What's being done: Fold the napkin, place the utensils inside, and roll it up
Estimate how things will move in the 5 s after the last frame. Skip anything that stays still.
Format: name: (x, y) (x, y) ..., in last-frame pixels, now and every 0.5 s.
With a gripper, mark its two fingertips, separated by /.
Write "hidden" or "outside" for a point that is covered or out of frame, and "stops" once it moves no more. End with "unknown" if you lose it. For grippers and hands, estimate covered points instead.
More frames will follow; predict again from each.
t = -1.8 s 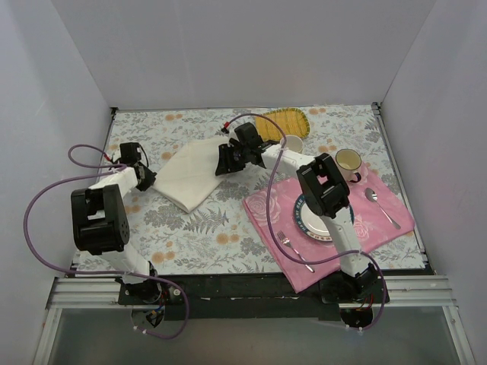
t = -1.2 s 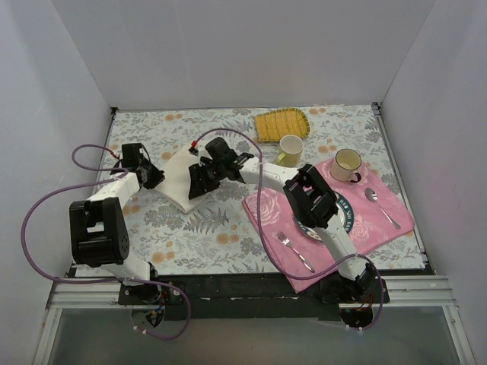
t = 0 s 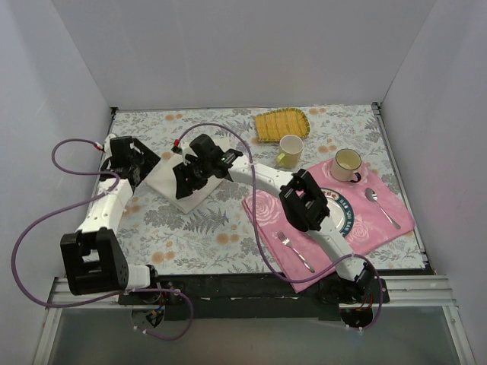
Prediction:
robot's left gripper: (144, 174)/(157, 159) (162, 202)/(172, 185) (168, 207)/(175, 190) (163, 208)/(170, 189) (152, 206)/(159, 184) (150, 210)/(156, 188) (150, 210)/(157, 188) (159, 211)/(167, 190) (164, 210)/(172, 190) (167, 204)/(173, 184) (169, 200)/(173, 182)
robot's right gripper: (177, 197)/(186, 191) (211, 177)/(224, 166) (213, 187)/(226, 176) (202, 223)/(204, 203) (197, 217)/(194, 200) (189, 215)/(186, 203) (186, 212)/(185, 209) (183, 210)/(183, 209) (185, 203)/(185, 203) stops

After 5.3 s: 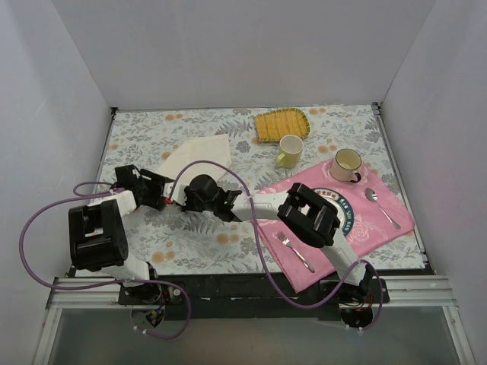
robot's left gripper: (169, 198)/(173, 181) (170, 198)/(173, 181) (169, 197)/(173, 179) (170, 196)/(173, 182) (171, 193)/(171, 192) (170, 197)/(170, 195) (172, 201)/(172, 200) (173, 202)/(174, 201) (169, 203)/(172, 195) (159, 199)/(166, 186) (160, 208)/(169, 189)
robot's right gripper: (185, 199)/(185, 198) (185, 197)/(185, 197) (185, 194)/(185, 194) (184, 194)/(184, 194) (186, 201)/(187, 197) (183, 210)/(188, 186) (176, 215)/(180, 195) (178, 204)/(181, 193) (180, 201)/(180, 201) (183, 200)/(183, 200) (190, 195)/(190, 195)

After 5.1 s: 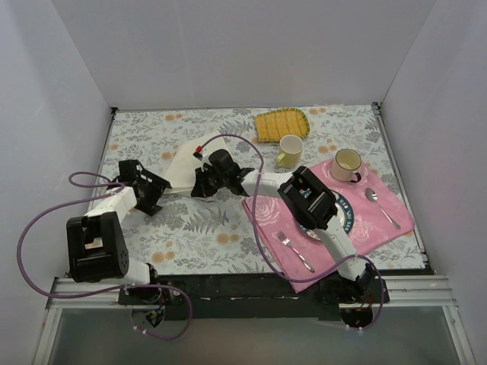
white cloth napkin: (199, 168) (199, 167) (202, 166) (205, 165) (208, 165) (209, 166) (209, 166) (211, 166) (211, 166) (212, 165) (215, 163)
robot's left gripper: (161, 206)/(170, 187) (164, 194)/(169, 183) (168, 180)/(169, 179) (165, 178)/(174, 165) (186, 185)/(189, 179) (194, 182)/(195, 180) (199, 181)/(200, 180) (199, 181)/(200, 180) stops
robot's right gripper: (192, 195)/(192, 195) (194, 195)/(194, 195) (199, 191)/(199, 191) (201, 193)/(201, 193) (203, 193)/(203, 193) (203, 192)/(203, 192) (204, 192)/(204, 192) (205, 190)/(210, 190) (220, 192)/(224, 190) (222, 191)/(226, 188) (213, 195)/(219, 181)

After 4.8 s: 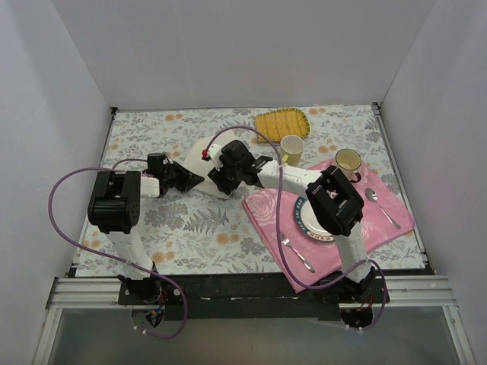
white cloth napkin: (214, 164) (215, 163) (215, 163) (215, 163) (206, 171) (199, 181) (199, 182) (200, 182) (202, 182) (204, 184) (204, 186)
robot's left gripper: (203, 180)/(203, 179) (203, 180)/(203, 179) (203, 180)/(203, 179) (203, 180)/(203, 179) (181, 178)/(188, 169) (175, 217)/(183, 204) (181, 216)/(188, 202) (184, 212)/(190, 197) (187, 205)/(188, 203) (186, 208)/(187, 206) (186, 211)/(187, 209)
robot's right gripper: (219, 190)/(226, 180) (202, 198)/(206, 182) (202, 196)/(206, 182) (205, 190)/(207, 187) (199, 198)/(199, 198) (193, 207)/(193, 207) (194, 208)/(194, 208) (194, 208)/(194, 208) (196, 207)/(197, 206) (191, 207)/(197, 194) (189, 216)/(193, 204)

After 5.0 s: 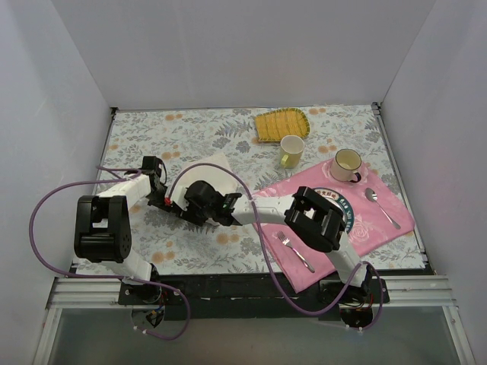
white cloth napkin: (204, 186) (203, 186) (201, 186) (199, 186) (197, 185) (196, 185) (196, 185) (194, 184) stops
robot's left gripper: (186, 211)/(187, 209) (184, 210)/(185, 208) (170, 202)/(183, 184) (173, 198)/(183, 184) (186, 200)/(187, 199) (185, 199)/(186, 197) (185, 201)/(185, 200) (184, 200)/(185, 199) stops
robot's right gripper: (189, 216)/(193, 204) (191, 212)/(191, 212) (187, 206)/(187, 206) (191, 209)/(191, 209) (191, 209)/(191, 209) (192, 208)/(192, 208) (193, 209)/(193, 208) (191, 206)/(196, 203) (203, 191)/(209, 185) (214, 200)/(216, 197) (207, 200)/(211, 186)

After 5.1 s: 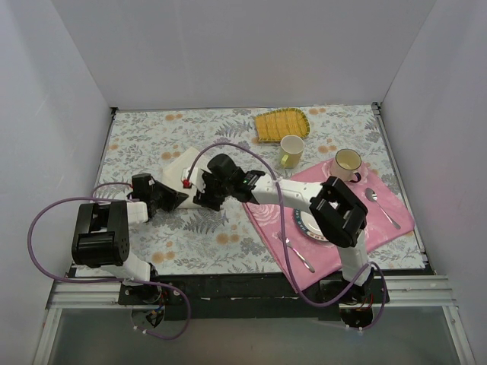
white cloth napkin: (192, 181) (192, 180) (191, 180) (191, 183) (192, 185) stops
robot's left gripper: (186, 196)/(187, 195) (187, 196)/(187, 195) (187, 196)/(187, 195) (172, 189)/(179, 179) (176, 214)/(183, 200) (181, 214)/(188, 200) (184, 206)/(185, 203) (184, 206)/(185, 204) (183, 208)/(184, 205) (183, 209)/(184, 206) (179, 206)/(181, 203)
robot's right gripper: (202, 205)/(205, 189) (199, 211)/(199, 196) (198, 205)/(198, 201) (193, 206)/(193, 205) (194, 209)/(195, 209) (195, 209)/(195, 209) (194, 210)/(196, 209) (200, 208)/(205, 199) (193, 221)/(200, 199) (196, 219)/(200, 206) (196, 211)/(196, 211)

